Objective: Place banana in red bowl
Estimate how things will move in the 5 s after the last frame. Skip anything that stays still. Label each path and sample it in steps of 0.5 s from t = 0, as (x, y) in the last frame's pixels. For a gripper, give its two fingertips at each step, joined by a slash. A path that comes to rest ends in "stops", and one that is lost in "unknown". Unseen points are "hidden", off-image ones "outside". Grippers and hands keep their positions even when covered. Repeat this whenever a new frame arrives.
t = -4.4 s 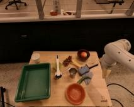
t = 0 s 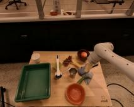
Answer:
yellow banana: (76, 64) (76, 64) (76, 64) (76, 64) (76, 64) (76, 64) (76, 64) (76, 64) (77, 63) (78, 63) (79, 62)
robot's right gripper: (86, 71)/(88, 60) (84, 70)/(87, 59) (83, 70)/(86, 59) (82, 70)/(84, 59) (81, 71)/(81, 59) (80, 70)/(78, 59) (79, 70)/(77, 59) (78, 71)/(76, 60) (77, 71)/(76, 62) (76, 69)/(76, 65) (76, 65)/(76, 64)

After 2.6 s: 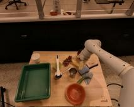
yellow banana: (76, 64) (76, 64) (76, 64) (77, 63) (78, 63) (79, 62) (80, 61) (80, 64) (80, 67) (80, 70) (80, 73)
blue-grey cloth: (88, 78) (88, 78) (88, 78) (87, 78) (86, 78) (86, 79) stops
green cucumber: (83, 79) (83, 79) (83, 79) (82, 79) (82, 79) (81, 79) stops
robot's right gripper: (79, 70)/(78, 59) (79, 70)/(77, 59) (77, 71)/(76, 60) (77, 71)/(76, 63) (76, 68)/(76, 66) (77, 64)/(76, 64) (77, 63)/(77, 62) (78, 64)/(78, 63) (79, 65)/(79, 64) (81, 68)/(80, 67) (82, 71)/(82, 70)

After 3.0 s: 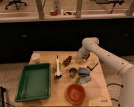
yellow banana: (80, 61) (80, 64) (80, 67) (80, 70) (80, 73) (80, 76) (81, 79) (81, 82) (81, 85) (81, 87) (81, 88)
robot's right gripper: (77, 63)/(77, 62) (78, 64)/(78, 63) (79, 65)/(79, 64) (81, 68)/(80, 67) (82, 71)/(82, 70) (83, 75)/(82, 74) (83, 81)/(83, 80) (83, 85)/(83, 83) (83, 87)/(82, 86) (84, 89)/(82, 87) (83, 90)/(82, 87)

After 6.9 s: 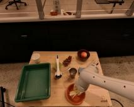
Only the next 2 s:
robot's right gripper: (78, 95)/(75, 90) (82, 99)/(72, 86) (83, 98)/(72, 84) stops

